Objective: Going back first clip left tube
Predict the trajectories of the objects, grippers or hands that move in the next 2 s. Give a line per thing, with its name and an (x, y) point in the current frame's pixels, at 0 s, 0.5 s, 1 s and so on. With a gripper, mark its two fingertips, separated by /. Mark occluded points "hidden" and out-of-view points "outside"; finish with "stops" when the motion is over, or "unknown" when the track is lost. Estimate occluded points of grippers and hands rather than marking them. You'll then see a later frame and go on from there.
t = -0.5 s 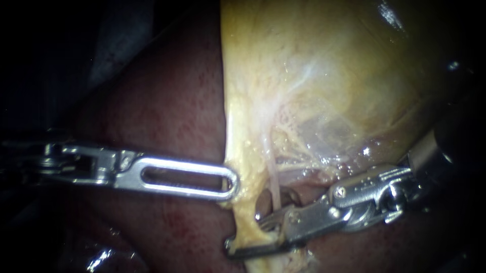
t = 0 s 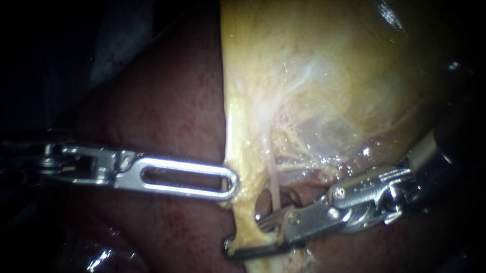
right gripper: (227, 251)/(229, 241) (244, 262)/(238, 221) (257, 248)/(260, 202) (311, 214)/(306, 166) (344, 193)/(333, 143)

